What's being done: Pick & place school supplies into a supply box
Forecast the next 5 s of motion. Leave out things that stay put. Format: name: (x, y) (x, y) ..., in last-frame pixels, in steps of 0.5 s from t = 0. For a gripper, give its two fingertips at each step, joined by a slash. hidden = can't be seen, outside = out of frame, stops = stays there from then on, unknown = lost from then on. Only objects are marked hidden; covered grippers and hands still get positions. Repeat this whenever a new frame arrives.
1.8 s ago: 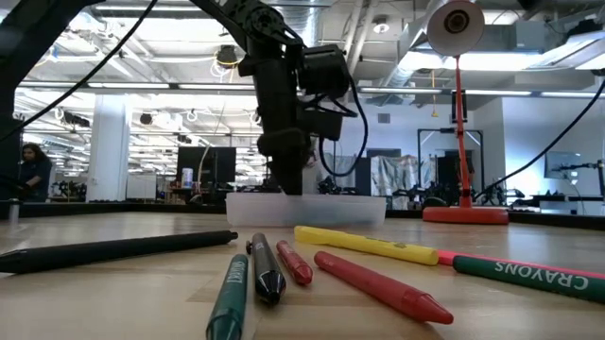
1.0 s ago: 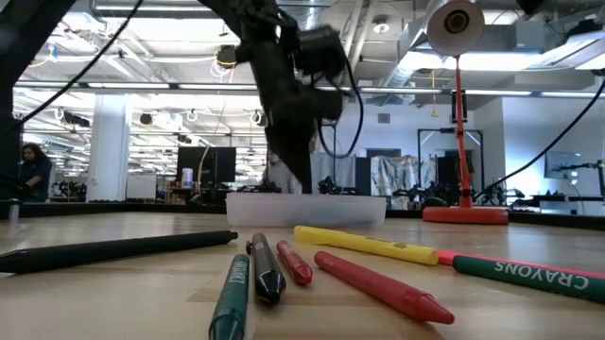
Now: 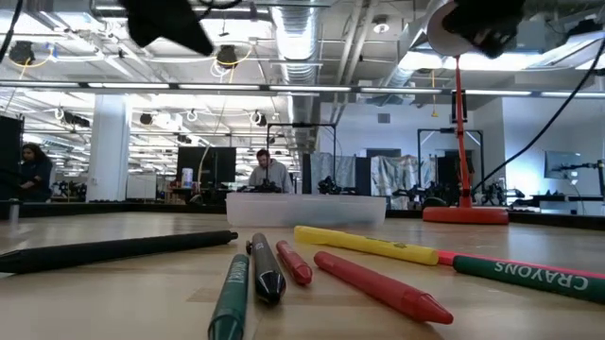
yellow highlighter: (365, 245) (365, 245) (365, 245) (365, 245) (367, 244) (369, 243) (374, 243) (392, 243) (413, 237) (432, 234) (427, 233)
pink pencil: (525, 267) (525, 267) (525, 267) (525, 267) (522, 267) (518, 266) (514, 264) (507, 260) (515, 259) stops
robot's left gripper: (214, 53)/(214, 52) (148, 57)/(148, 56) (134, 46)/(134, 45) (142, 36)/(142, 35) (147, 34)/(147, 32) stops
robot's right gripper: (457, 2)/(448, 23) (375, 74)/(372, 93) (322, 180)/(322, 187) (315, 179)/(310, 185) (290, 166)/(285, 170) (314, 245)/(308, 245) (334, 254)/(331, 255) (368, 243)/(364, 243) (411, 241)/(405, 240) (399, 191)/(391, 192) (460, 225)/(449, 226)

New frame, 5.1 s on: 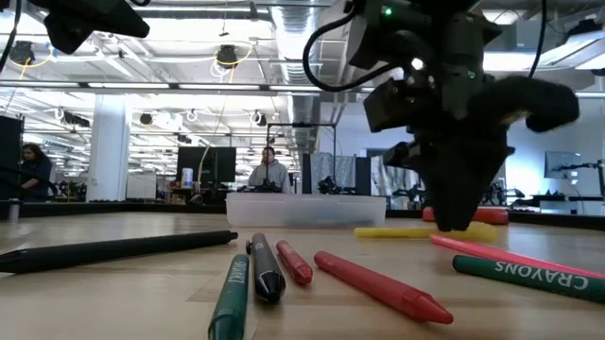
yellow highlighter: (425, 232) (414, 231) (414, 231) (414, 231) (426, 232) (400, 213) (374, 194) (344, 172) (320, 177) (309, 194) (299, 206)
robot's right gripper: (457, 229)/(446, 229) (426, 222)/(418, 221) (406, 212)/(399, 211) (413, 223)/(405, 221) (430, 239)/(423, 237) (421, 237)/(419, 236) (406, 228)/(405, 228) (341, 173)/(340, 172) (313, 168)/(313, 168) (303, 182)/(303, 181) (305, 183)/(304, 182)

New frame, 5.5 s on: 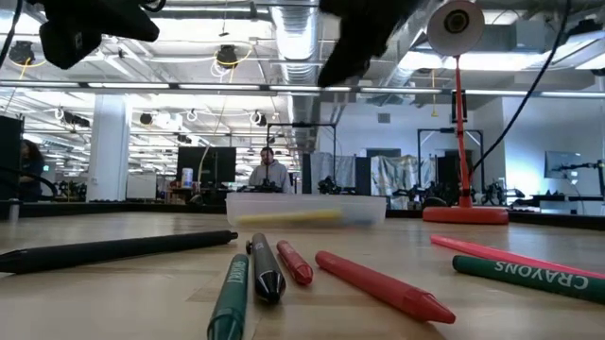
black pen: (115, 249) (115, 249) (115, 249) (115, 249) (115, 249) (115, 249) (116, 248) (117, 245) (119, 242) (127, 239) (143, 232)
robot's left gripper: (157, 35)/(157, 34) (166, 86)/(167, 83) (188, 150)/(191, 144) (179, 172)/(190, 156) (181, 197)/(188, 181) (179, 209)/(184, 200) (181, 230)/(183, 224) (146, 272)/(146, 278) (137, 263)/(129, 275) (131, 264)/(130, 266) (145, 251)/(144, 252)
robot's right gripper: (318, 86)/(317, 92) outside/(382, 5) outside outside outside outside outside outside outside stops

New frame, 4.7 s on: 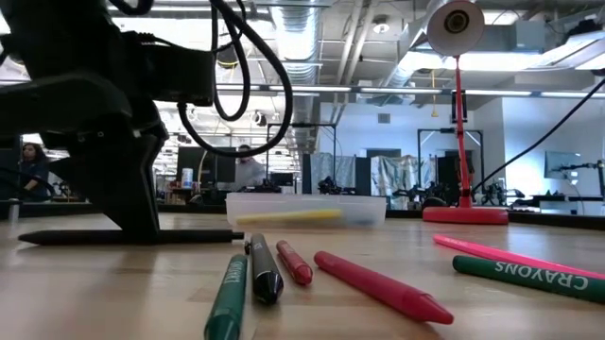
black pen: (131, 237) (151, 229) (225, 195) (287, 171) (292, 184) hidden hidden hidden hidden hidden hidden
pink pencil: (519, 259) (519, 259) (519, 259) (519, 259) (519, 259) (519, 259) (519, 259) (519, 259) (519, 259) (516, 258) (498, 256)
green crayon: (534, 277) (534, 277) (534, 277) (534, 277) (534, 277) (534, 277) (534, 277) (534, 277) (534, 277) (532, 278) (519, 288)
robot's left gripper: (132, 261)/(131, 264) (161, 233)/(161, 235) (256, 170)/(256, 171) (295, 173)/(296, 173) (302, 187)/(304, 188) (302, 186)/(308, 189) (279, 89)/(285, 85) (218, 32)/(227, 21) (163, 30)/(172, 13) (161, 27)/(169, 9) (169, 33)/(179, 17)
robot's right gripper: outside outside outside outside outside outside outside/(429, 9) (514, 159)/(477, 161) (467, 174)/(432, 171) (497, 244)/(459, 236) (501, 268)/(466, 259)

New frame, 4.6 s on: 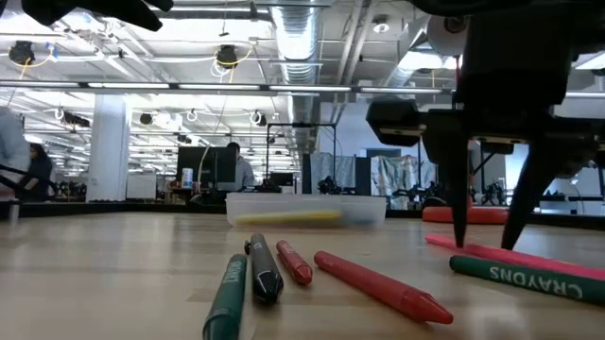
pink pencil: (515, 258) (494, 255) (471, 251) (465, 246) (468, 246) (427, 193) (353, 155) (314, 171) (313, 187) (321, 216) (321, 216)
green crayon: (531, 279) (516, 290) (426, 302) (397, 304) stops
large red crayon: (382, 287) (382, 287) (350, 289) (337, 289) stops
robot's left gripper: (162, 26)/(170, 9) (171, 34)/(180, 19) (168, 37)/(178, 23) (163, 43)/(171, 33) (156, 49)/(163, 42) (158, 47)/(164, 42) (157, 47)/(162, 43) (159, 45)/(166, 40) (158, 47)/(165, 41) (153, 53)/(160, 46) (159, 54)/(165, 38)
robot's right gripper: (506, 256)/(468, 247) (498, 269)/(469, 262) (497, 268)/(495, 268) (480, 265)/(478, 265) (473, 264)/(473, 264) (438, 205)/(438, 205) (354, 156)/(354, 156) (312, 161)/(312, 161) (324, 189)/(323, 189) (331, 185)/(330, 184) (365, 155)/(356, 157)

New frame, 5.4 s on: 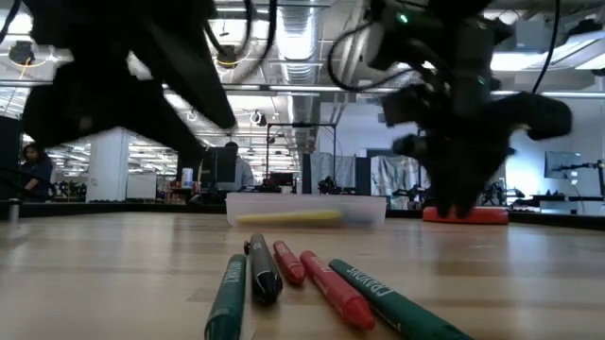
dark gray pen: (265, 268) (265, 268) (265, 268) (264, 269) (253, 269) (204, 262) (184, 252) (165, 243) (151, 237) stops
green crayon: (231, 298) (231, 298) (231, 298) (230, 298) (197, 300) (83, 304) hidden hidden hidden hidden hidden
robot's left gripper: (208, 150)/(230, 123) (231, 218)/(262, 198) (232, 207)/(262, 193) (237, 240)/(270, 227) (217, 256)/(250, 253) (206, 253)/(231, 255) (211, 250)/(214, 251) (214, 248)/(214, 251) (183, 248)/(182, 255) (145, 251)/(141, 255) (164, 249)/(164, 250)
robot's right gripper: (454, 215)/(439, 214) (511, 220)/(494, 218) (498, 178)/(485, 179) (495, 178)/(482, 178) (506, 177)/(491, 178) (502, 173)/(488, 174) (504, 168)/(490, 170) stops

